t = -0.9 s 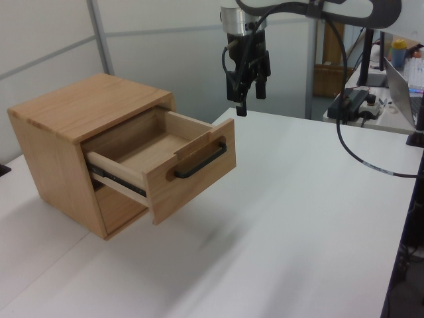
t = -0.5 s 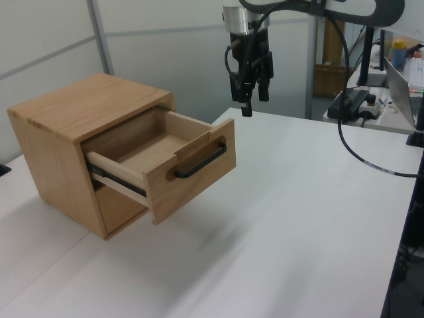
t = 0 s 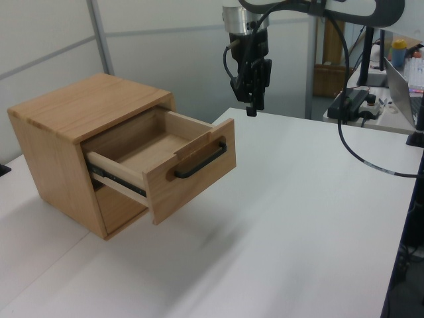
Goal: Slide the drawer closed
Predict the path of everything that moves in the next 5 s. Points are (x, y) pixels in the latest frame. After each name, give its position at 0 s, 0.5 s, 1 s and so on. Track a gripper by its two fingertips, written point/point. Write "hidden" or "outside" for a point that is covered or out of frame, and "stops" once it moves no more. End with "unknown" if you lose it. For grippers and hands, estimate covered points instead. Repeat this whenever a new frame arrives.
wooden drawer with black handle: (161, 158) (161, 158) (161, 158) (161, 158) (148, 152) (122, 139) (109, 133) stops
gripper: (258, 111)/(251, 117) (250, 127)/(250, 127) (239, 161)/(239, 161) (214, 173)/(214, 173) (195, 170)/(195, 170) (154, 161)/(154, 161) (136, 151)/(136, 151) (141, 149)/(141, 149) (182, 129)/(182, 129) (228, 115)/(228, 115) (246, 113)/(240, 119)

